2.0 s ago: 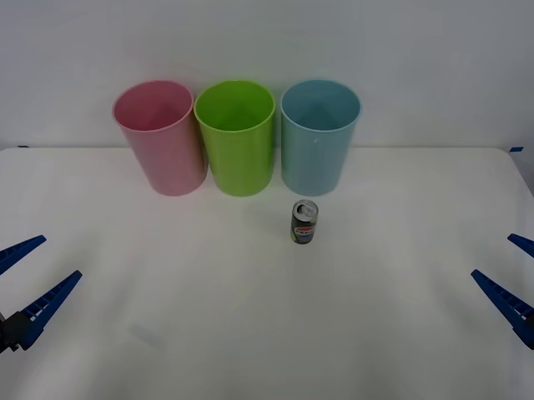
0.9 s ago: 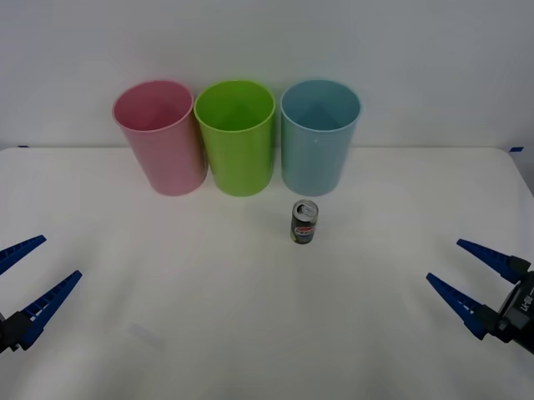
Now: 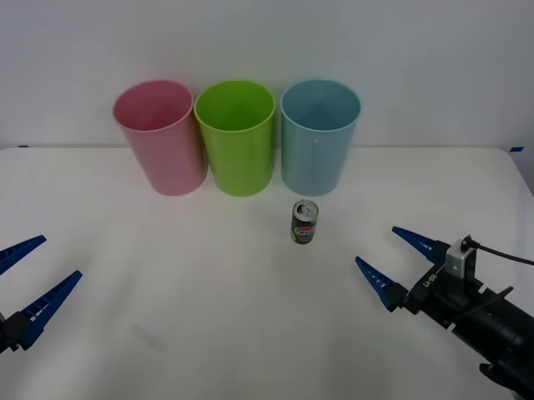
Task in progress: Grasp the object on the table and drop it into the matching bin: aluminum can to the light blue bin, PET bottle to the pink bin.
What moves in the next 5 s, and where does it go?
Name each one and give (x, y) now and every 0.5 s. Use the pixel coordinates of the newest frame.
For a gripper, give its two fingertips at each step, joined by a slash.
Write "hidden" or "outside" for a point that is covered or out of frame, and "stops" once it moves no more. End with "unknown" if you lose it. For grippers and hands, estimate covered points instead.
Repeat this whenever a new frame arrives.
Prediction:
black Pepsi aluminum can: (304, 222) (304, 222) (304, 222) (304, 222) (304, 222) (304, 222) (303, 220) (313, 216) (327, 211) (344, 190) (363, 135)
robot's right gripper: (361, 257)/(394, 230) (333, 250)/(366, 223) (312, 242)/(346, 216) (291, 235)/(324, 209) (279, 231)/(311, 205) (277, 230)/(310, 204) (288, 221)/(300, 211) (296, 214)/(298, 213) (312, 206)/(314, 204) (328, 182)/(331, 181) (347, 126)/(349, 125)

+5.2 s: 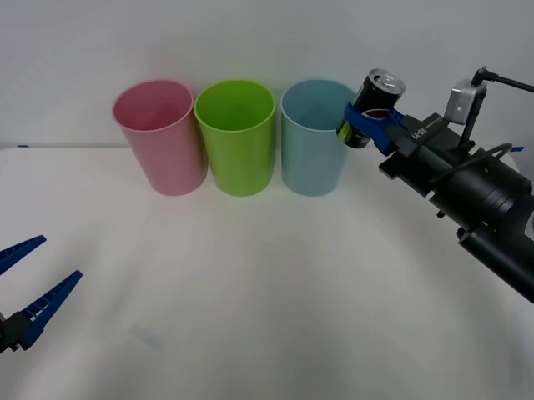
black Pepsi aluminum can: (370, 108) (357, 71) (340, 57) (329, 59) (321, 93) (312, 144) hidden hidden hidden hidden hidden
robot's right gripper: (351, 95)/(354, 94) (343, 49)/(346, 48) (324, 46)/(327, 46) (315, 53)/(318, 52) (301, 56)/(333, 48) (303, 57)/(346, 45) (323, 80)/(366, 63) (352, 138)/(393, 115) (381, 203)/(420, 170) (406, 253)/(446, 212) (425, 295)/(462, 252)

